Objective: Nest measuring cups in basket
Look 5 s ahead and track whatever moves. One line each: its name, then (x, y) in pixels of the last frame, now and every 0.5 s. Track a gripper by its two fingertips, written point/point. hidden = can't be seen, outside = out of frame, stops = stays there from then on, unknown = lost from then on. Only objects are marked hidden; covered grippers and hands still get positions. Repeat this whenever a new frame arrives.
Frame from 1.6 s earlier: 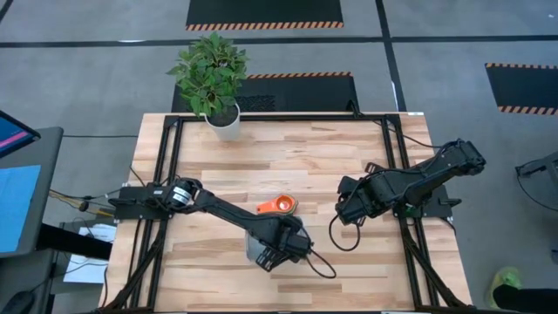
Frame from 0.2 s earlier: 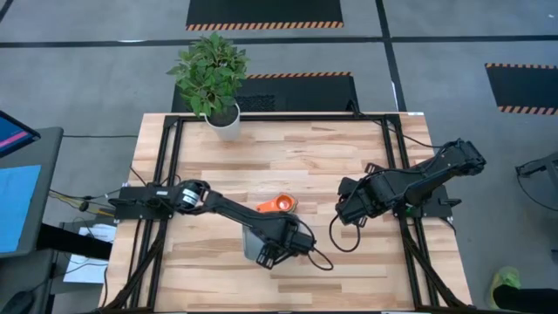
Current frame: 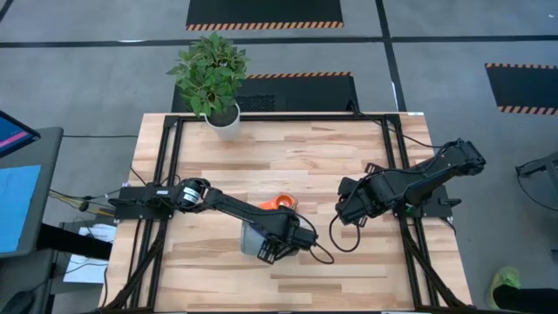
gray plastic basket: (269, 236) (266, 235) (264, 233) (263, 233) (263, 233) (265, 231) (267, 229) (268, 229) (268, 229) (270, 227) (273, 225)
orange nested measuring cups: (277, 204) (278, 204) (278, 203) (278, 203) (278, 203) (278, 200) (278, 197) (278, 196) stops
robot's left gripper: (278, 232)/(272, 244) (271, 222)/(266, 234) (276, 223)/(273, 233) (272, 228)/(270, 235) (281, 230)/(275, 245) (282, 230)/(275, 246) (282, 222)/(277, 237) (274, 222)/(273, 226) (272, 224)/(271, 230) (268, 217)/(267, 231) (275, 220)/(273, 232)
robot's right gripper: (358, 195)/(361, 189) (358, 195)/(360, 189) (358, 195)/(360, 189) (358, 195)/(360, 189) (357, 193)/(359, 188) (363, 190)/(366, 185) (376, 188)/(378, 183) stops

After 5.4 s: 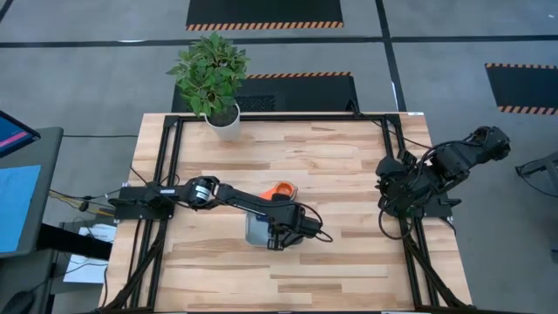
gray plastic basket: (274, 225) (269, 224) (269, 223) (268, 222) (267, 221) (265, 220) (264, 219) stops
blue measuring cup: (273, 221) (269, 219) (269, 218) (267, 218) (264, 219) (260, 217) (258, 216) (260, 217) hidden hidden hidden
robot's left gripper: (274, 223)/(274, 224) (272, 215)/(270, 227) (284, 211)/(281, 225) (281, 210)/(279, 226) (278, 213)/(277, 228) (277, 220)/(277, 220) (273, 218)/(273, 218) (276, 219)/(276, 219) (244, 217)/(244, 217) (251, 215)/(251, 222) (244, 207)/(244, 222)

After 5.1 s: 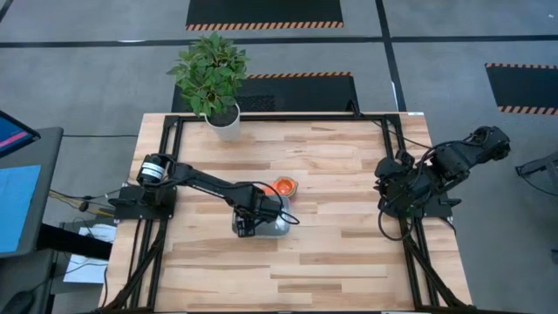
gray plastic basket: (261, 215) (261, 215) (263, 225) (261, 228) (257, 226) stops
robot's left gripper: (244, 206)/(245, 221) (248, 209)/(248, 222) (252, 217)/(252, 220) (247, 219)/(247, 222) (242, 216)/(242, 228) (245, 209)/(246, 221) (244, 218)/(244, 223) (245, 222)/(245, 222) (242, 215)/(244, 226) (235, 222)/(239, 235) (245, 223)/(246, 227)

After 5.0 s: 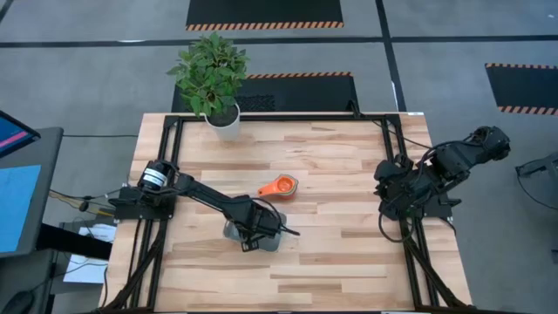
gray plastic basket: (255, 229) (267, 222) (278, 222) (282, 222) (287, 222) (289, 223) (291, 223) (299, 224) (297, 224) (291, 224) (292, 224)
blue measuring cup: hidden (272, 215) (286, 217) (289, 219) (293, 221) stops
robot's left gripper: (245, 223)/(246, 227) (257, 227)/(257, 227) (271, 227)/(271, 227) (280, 224)/(280, 224) (281, 213)/(281, 213) (237, 221)/(237, 221) (248, 217)/(248, 217) (262, 239)/(262, 239) (227, 218)/(227, 218) (213, 208)/(213, 208) (246, 211)/(246, 211)
robot's right gripper: (374, 195)/(376, 190) (370, 197)/(372, 192) (343, 204)/(344, 198) (339, 201)/(340, 195) (344, 201)/(343, 195) (348, 204)/(348, 198) (348, 207)/(348, 201) (351, 206)/(351, 200) (332, 215)/(331, 209) (302, 220)/(302, 214) (326, 205)/(326, 199)

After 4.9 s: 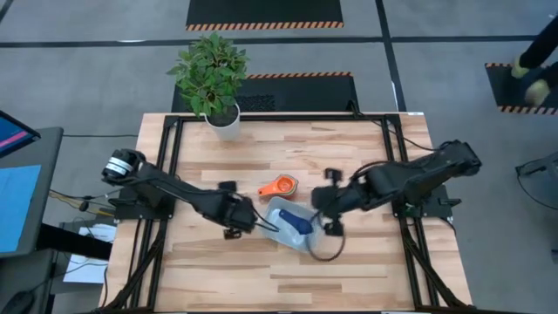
gray plastic basket: (292, 224) (294, 225) (307, 227) stops
robot's left gripper: (236, 209)/(236, 209) (263, 222)/(263, 222) (248, 216)/(248, 216) (207, 209)/(207, 209) (212, 217)/(212, 217) (216, 214)/(216, 214) (221, 216)/(221, 216) stops
robot's right gripper: (315, 211)/(315, 205) (349, 202)/(349, 195) (343, 204)/(343, 198) (310, 214)/(311, 208) (280, 230)/(280, 224) (280, 227)/(280, 221) (299, 224)/(300, 218) (307, 228)/(309, 222) (314, 231)/(322, 219) (309, 234)/(321, 221) (306, 239)/(319, 228)

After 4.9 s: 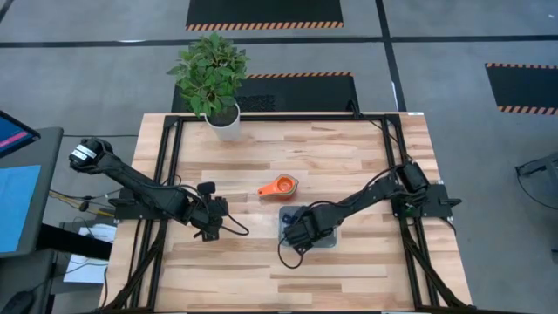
blue measuring cup: (302, 222) hidden hidden hidden hidden hidden hidden (269, 181) (266, 177) (261, 171) (255, 165)
robot's right gripper: (307, 240)/(320, 229) (303, 235)/(316, 225) (298, 233)/(311, 223) (300, 233)/(310, 225) (301, 232)/(311, 224) (308, 227)/(317, 218) (301, 201)/(310, 191) (278, 188)/(286, 179) stops

